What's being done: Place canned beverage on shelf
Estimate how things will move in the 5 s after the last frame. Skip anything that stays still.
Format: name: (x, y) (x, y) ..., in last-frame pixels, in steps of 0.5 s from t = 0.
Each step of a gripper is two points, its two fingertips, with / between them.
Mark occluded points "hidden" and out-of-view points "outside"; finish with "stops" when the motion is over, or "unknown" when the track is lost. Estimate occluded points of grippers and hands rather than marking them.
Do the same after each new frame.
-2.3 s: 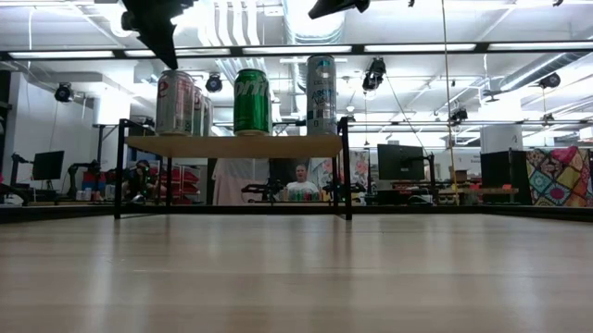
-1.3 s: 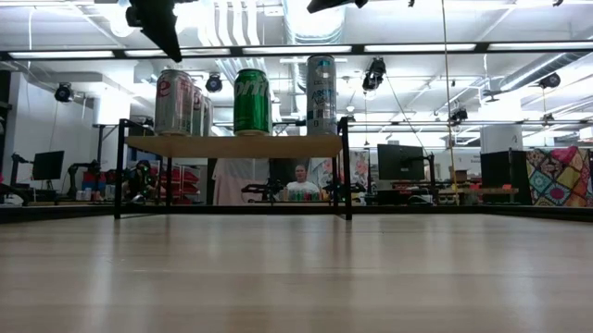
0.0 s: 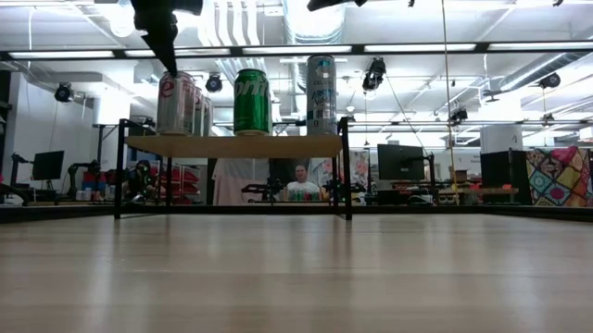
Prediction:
robot's left gripper: (172, 74)/(172, 74) (170, 55)/(170, 55) (166, 67)/(166, 67) (167, 68)/(167, 68) (169, 67)/(169, 67) (166, 70)/(166, 70) (166, 73)/(166, 73) (167, 75)/(167, 75) (167, 74)/(167, 74) (166, 72)/(166, 72) (160, 31)/(160, 31)

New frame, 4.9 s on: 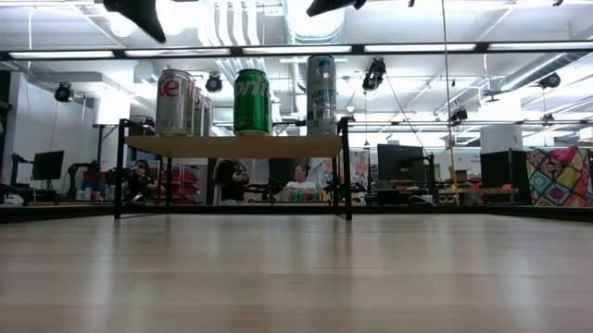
robot's left gripper: (161, 47)/(161, 47) outside outside outside (116, 16)/(116, 16) (109, 51)/(109, 51) (116, 60)/(116, 60) (126, 68)/(126, 68) stops
robot's right gripper: (306, 14)/(306, 14) (289, 5)/(289, 5) (328, 0)/(328, 0) (386, 14)/(386, 14) (429, 28)/(429, 28) (460, 9)/(460, 9) (437, 63)/(437, 63) (438, 82)/(438, 82) (430, 74)/(430, 74) (430, 84)/(430, 84) (446, 92)/(446, 92)

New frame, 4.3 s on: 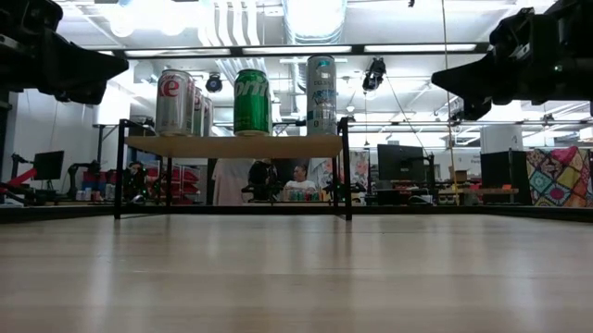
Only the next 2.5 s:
robot's right gripper: (430, 79)/(430, 79) (437, 82)/(437, 82) (464, 90)/(464, 90) (477, 89)/(477, 89) (477, 95)/(477, 95) (477, 94)/(477, 94)

